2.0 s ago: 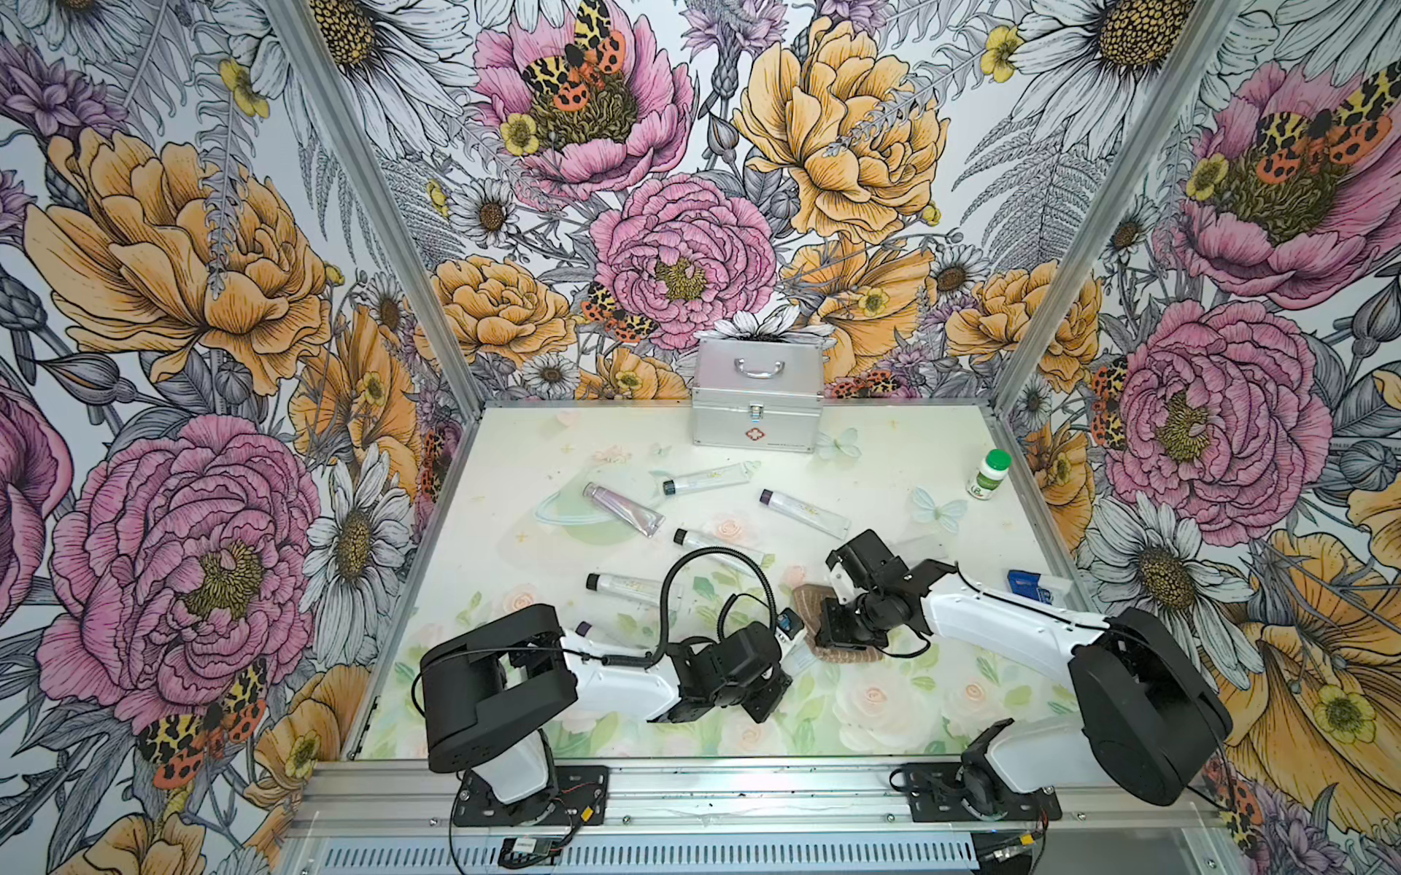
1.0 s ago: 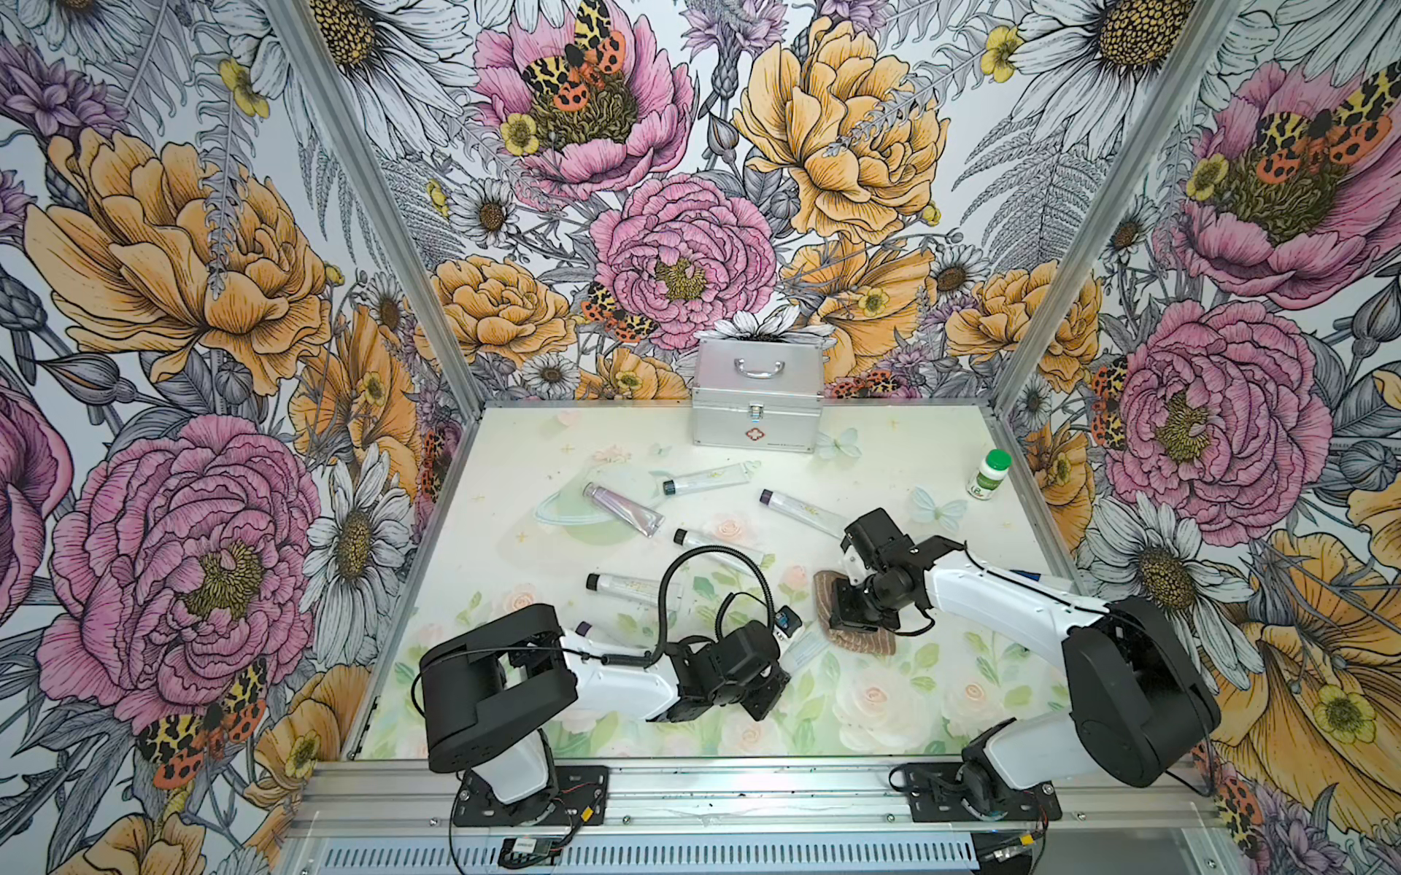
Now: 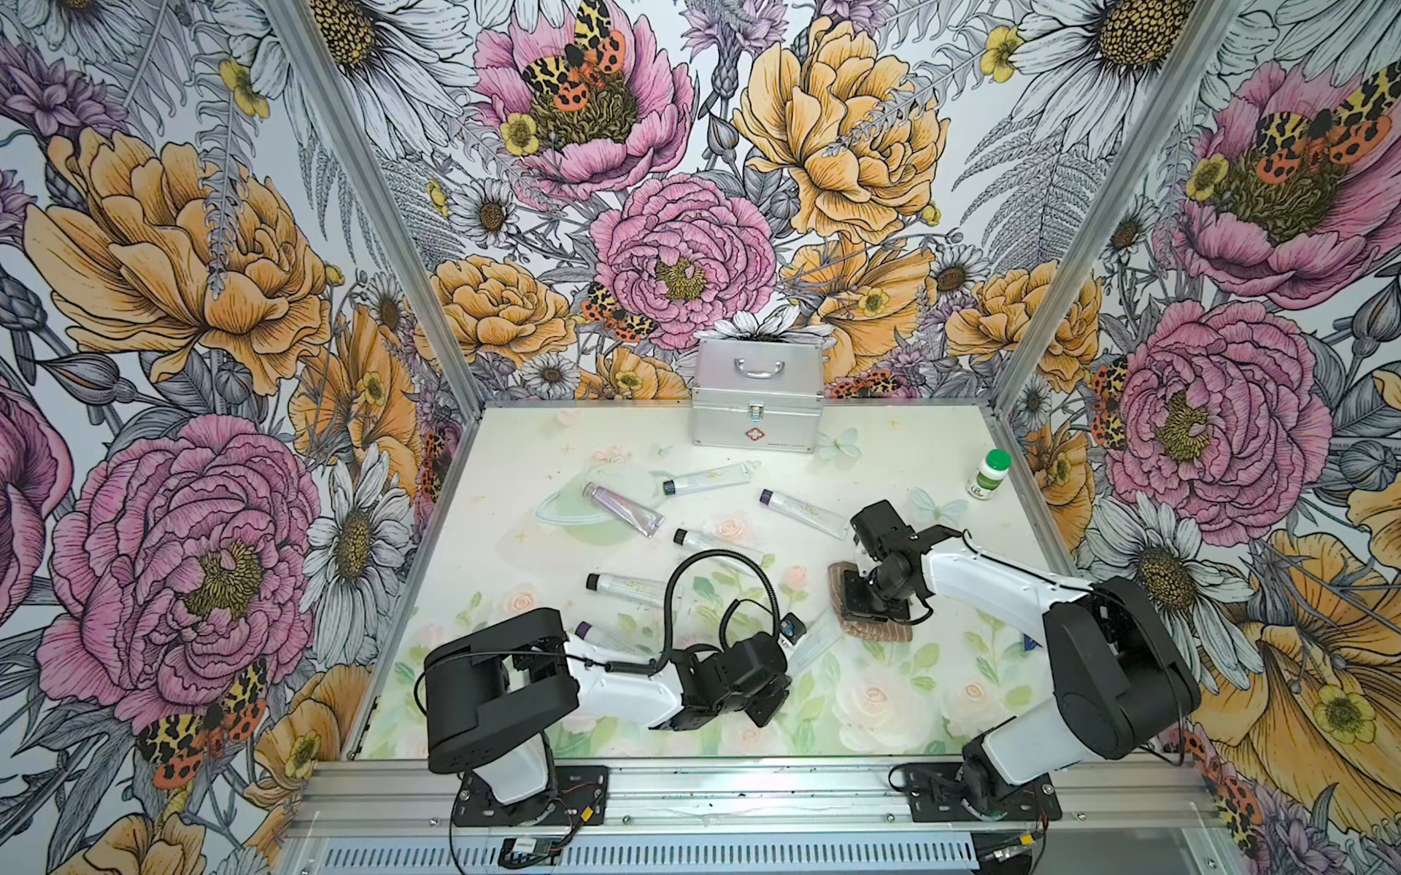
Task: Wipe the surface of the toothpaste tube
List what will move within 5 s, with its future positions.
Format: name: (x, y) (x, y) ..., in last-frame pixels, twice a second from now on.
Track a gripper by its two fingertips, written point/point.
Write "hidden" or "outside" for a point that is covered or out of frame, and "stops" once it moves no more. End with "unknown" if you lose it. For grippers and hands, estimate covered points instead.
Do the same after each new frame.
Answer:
brown striped cloth: (867, 604) (841, 606) (854, 604) (854, 613) (845, 615) (838, 609) (832, 604) (837, 602) (835, 598) (840, 595) (830, 604)
right gripper: (849, 591)/(847, 612) (825, 593)/(823, 615) (838, 591)/(836, 612) (835, 602)/(833, 623) (824, 604)/(822, 626) (819, 597)/(817, 619) (814, 591)/(812, 613) (819, 589)/(817, 611) (817, 585)/(815, 606) (821, 583)/(819, 605) (811, 593)/(809, 615)

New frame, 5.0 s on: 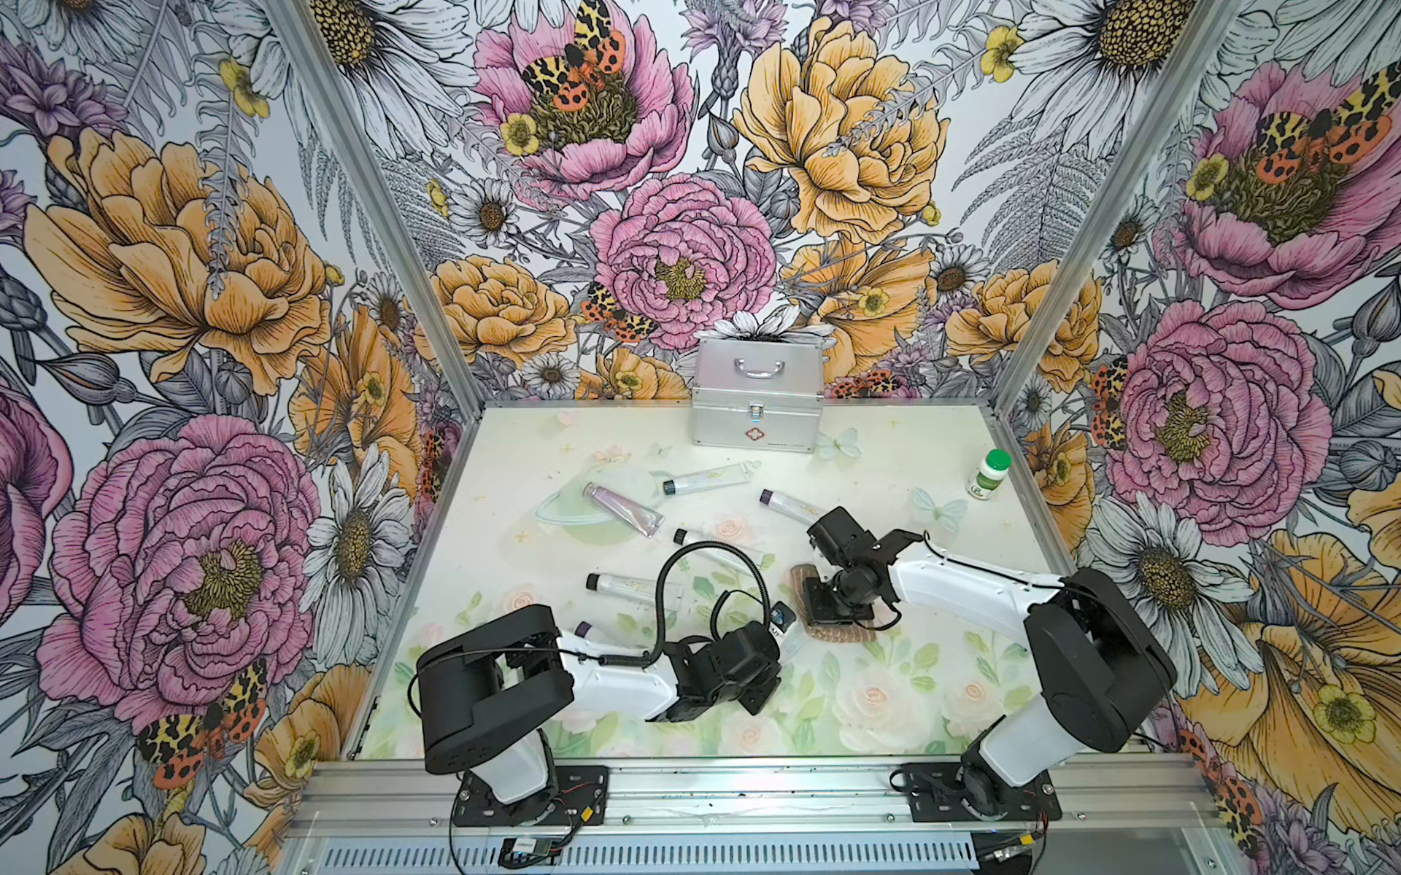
brown striped cloth: (830, 604) (840, 602) (871, 622) (892, 630) stops
white tube with dark green cap: (790, 643) (782, 641) (769, 612) (801, 586) (838, 556) (865, 535) stops
left gripper: (766, 661)/(779, 674) (758, 659)/(771, 672) (743, 632)/(756, 645) (775, 597)/(788, 611) (812, 564)/(825, 578) (841, 544)/(852, 557) (848, 531)/(860, 556) (820, 499)/(812, 525) (787, 484)/(782, 508) (792, 486)/(788, 510) (792, 508)/(792, 524)
right gripper: (810, 593)/(808, 615) (822, 591)/(820, 613) (856, 615)/(853, 637) (870, 625)/(868, 647) stops

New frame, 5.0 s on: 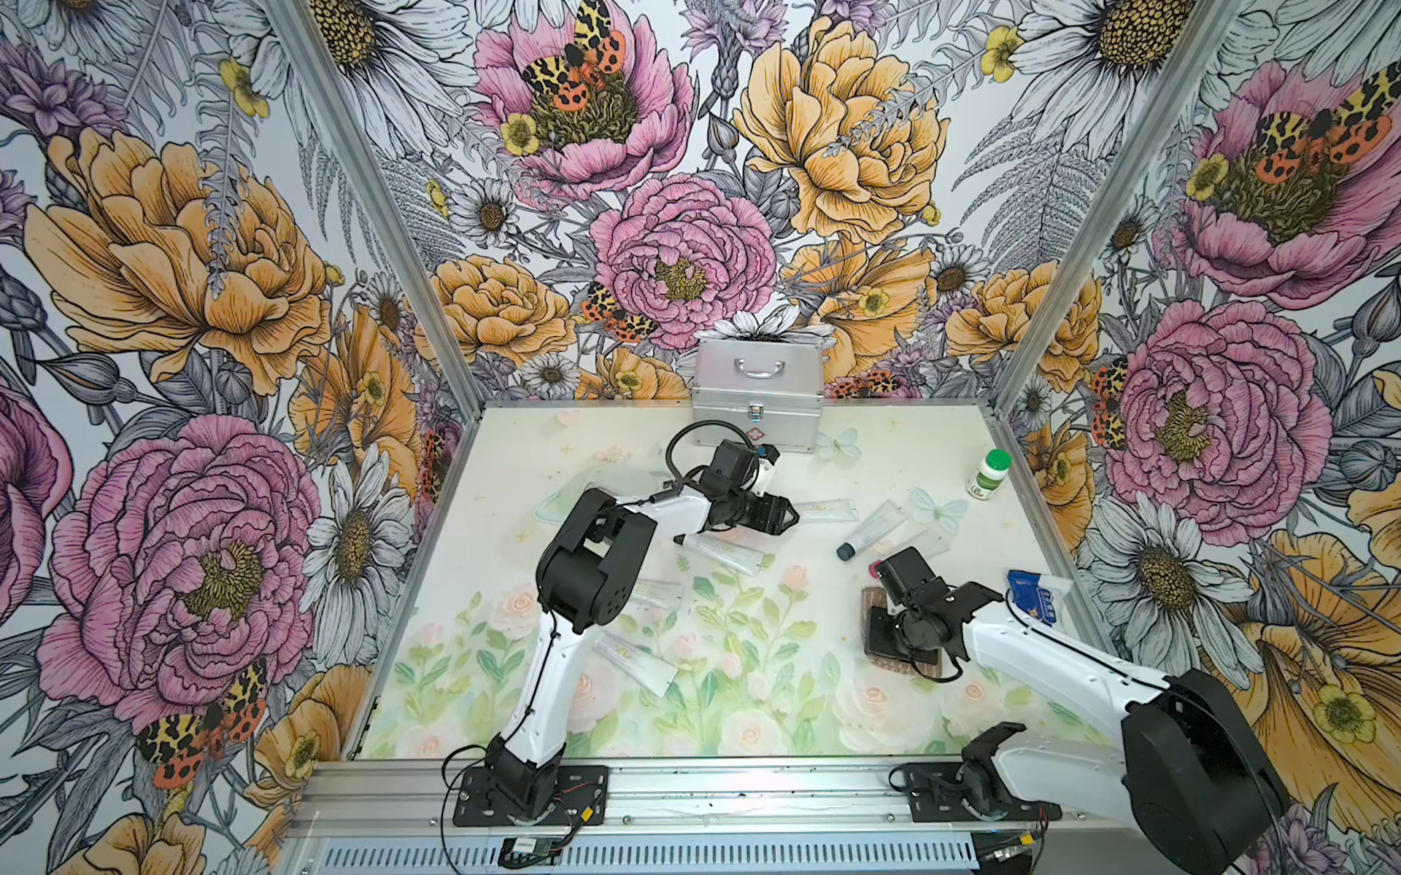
brown striped cloth: (897, 630) (897, 630) (897, 630) (897, 630) (897, 630) (897, 630) (890, 623) (867, 613) (839, 610) (833, 598) (833, 593)
white tube with purple cap: (812, 512) (812, 516) (812, 514) (812, 514) (814, 514) (802, 530) (802, 579) (813, 630) (797, 629) (783, 624) (780, 626)
left gripper: (792, 510)/(792, 525) (788, 529)/(797, 545) (790, 520)/(796, 535) (788, 515)/(795, 528) (797, 521)/(808, 534) (780, 539)/(791, 553) (780, 594)/(792, 607) (794, 650)/(807, 662) (782, 649)/(795, 660) (769, 641)/(782, 652) (765, 641)/(778, 652)
right gripper: (873, 623)/(871, 645) (873, 623)/(871, 645) (873, 623)/(871, 645) (873, 623)/(871, 645) (873, 623)/(871, 645) (873, 623)/(871, 645) (866, 616)/(864, 637) (847, 603)/(844, 625) (823, 597)/(820, 619) (817, 585)/(815, 607) (817, 581)/(814, 603)

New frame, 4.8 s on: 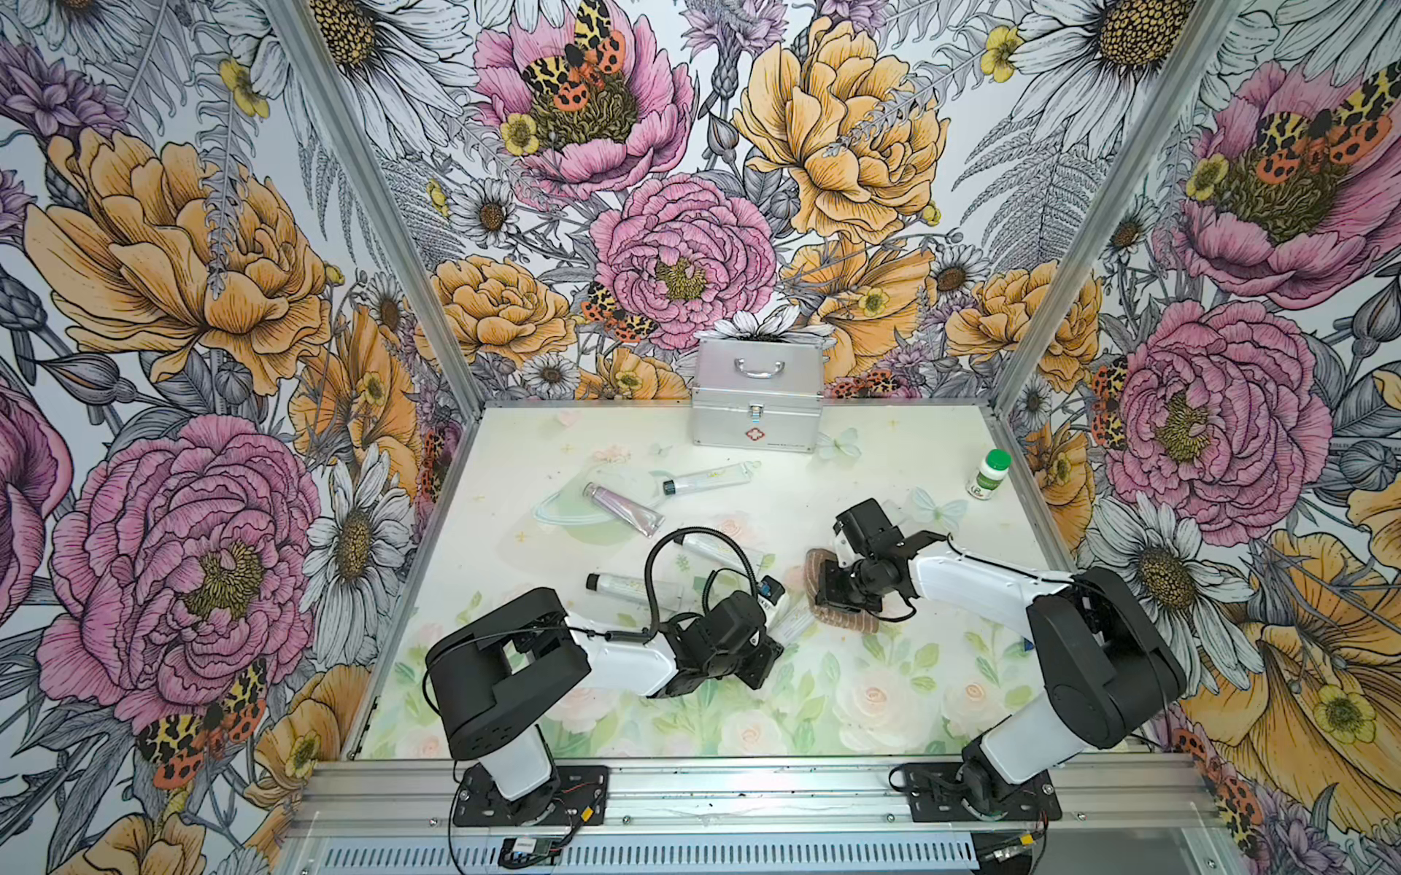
brown striped cloth: (841, 591) (821, 597) (819, 600) (817, 603) (820, 599) (821, 597) (816, 602) (815, 602) (814, 602) (822, 594) (825, 591)
right gripper: (825, 577)/(823, 599) (803, 586)/(801, 608) (803, 591)/(801, 613) (803, 596)/(801, 618) (806, 590)/(804, 612) (805, 586)/(803, 608) (799, 591)/(797, 613) (801, 593)/(799, 615) (803, 595)/(801, 617) (811, 586)/(809, 608) (815, 582)/(813, 604)

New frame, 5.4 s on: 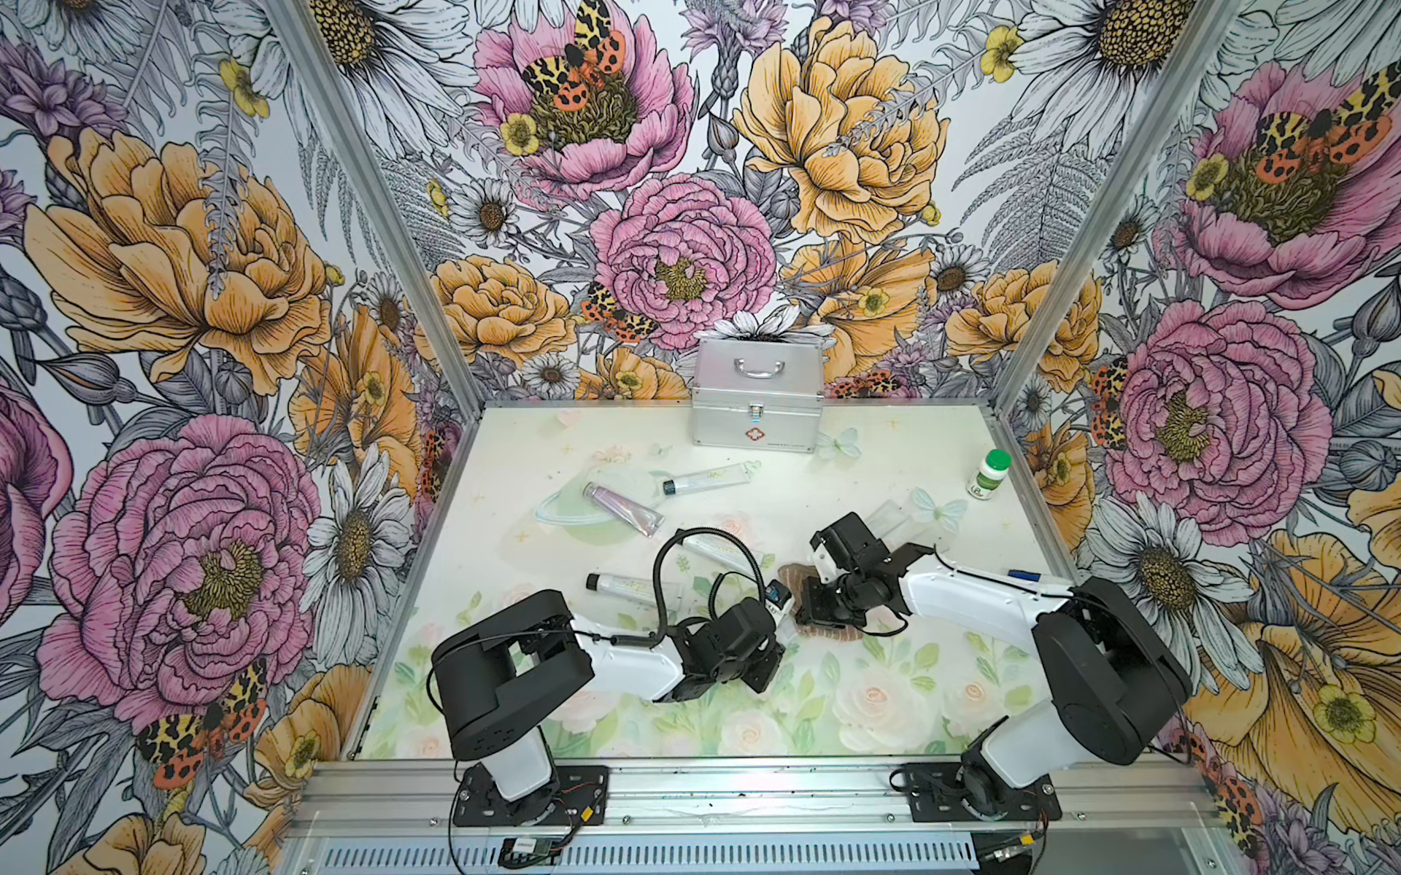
brown striped cloth: (817, 602) (820, 593) (823, 584) (819, 593) (832, 577) (827, 577) (823, 577) (821, 577) (822, 577) (818, 583) (816, 588)
right gripper: (808, 593)/(806, 615) (809, 583)/(807, 605) (810, 573)/(808, 595) (808, 582)/(806, 604) (821, 567)/(819, 588) (816, 568)/(814, 590) (812, 570)/(810, 592) (811, 572)/(808, 593) (812, 573)/(809, 594) (807, 579)/(805, 601) (804, 584)/(802, 606)

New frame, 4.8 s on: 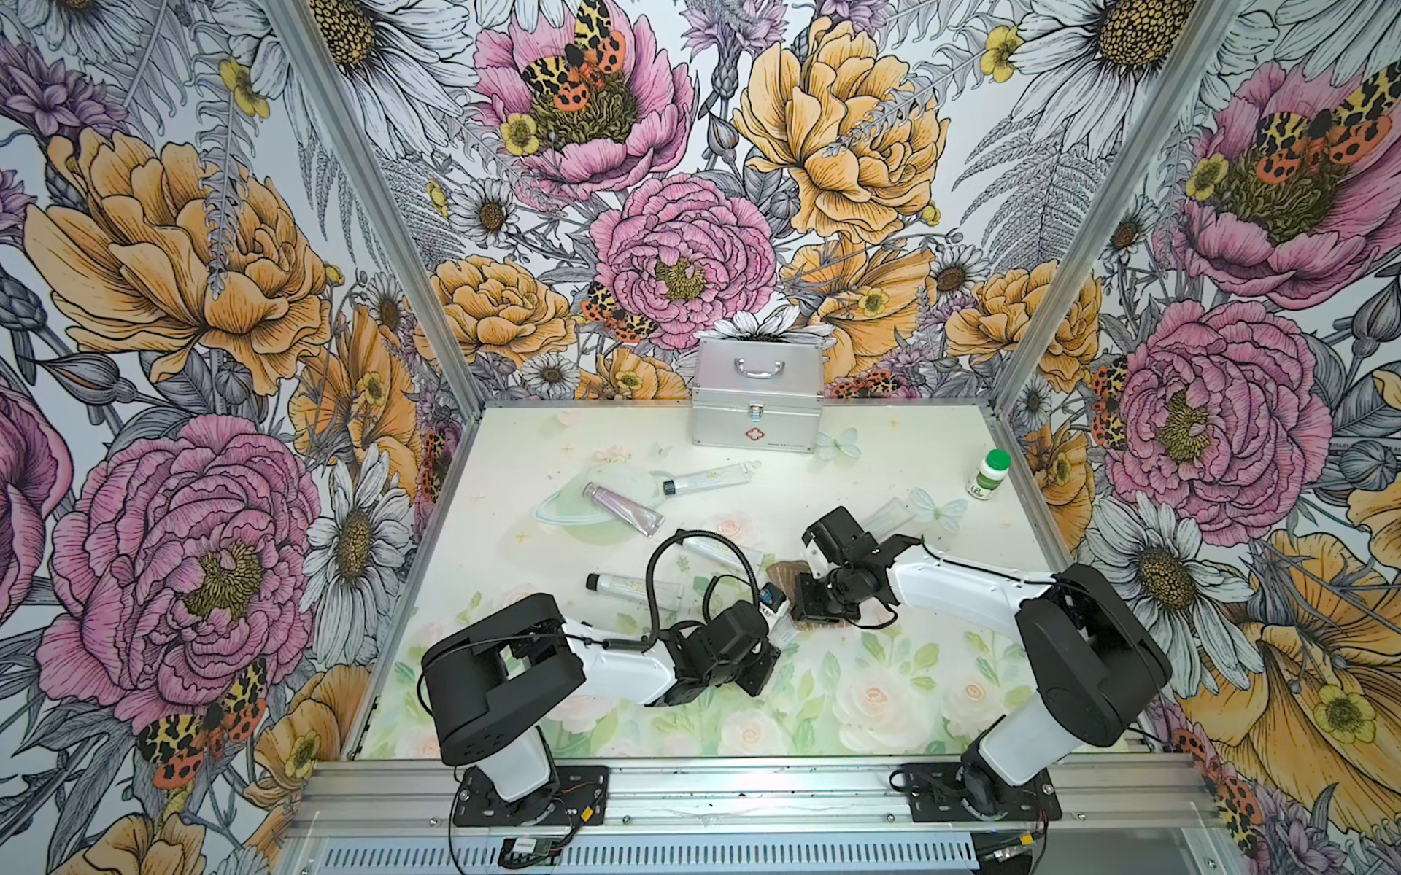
brown striped cloth: (810, 593) (827, 577) (830, 573) (830, 571) (810, 590) (839, 582) (850, 621) (853, 642) (854, 645) (856, 638) (862, 612)
white tube with purple cap: (781, 630) (781, 630) (781, 629) (780, 628) (779, 628) (779, 623) (777, 585) (808, 536) (842, 514) (857, 514) (860, 512)
left gripper: (764, 643)/(777, 654) (762, 643)/(775, 654) (761, 642)/(774, 653) (760, 641)/(773, 652) (759, 643)/(773, 654) (757, 637)/(770, 648) (755, 602)/(768, 613) (786, 548)/(799, 559) (821, 521)/(834, 534) (829, 514)/(842, 539) (795, 514)/(790, 540)
right gripper: (799, 588)/(797, 610) (814, 575)/(812, 597) (817, 570)/(814, 592) (817, 567)/(814, 589) (797, 588)/(795, 610) (830, 583)/(828, 605) (841, 629)/(841, 651) (846, 651)/(846, 673) (845, 654)/(845, 676) (844, 645)/(844, 667) (843, 612)/(843, 634)

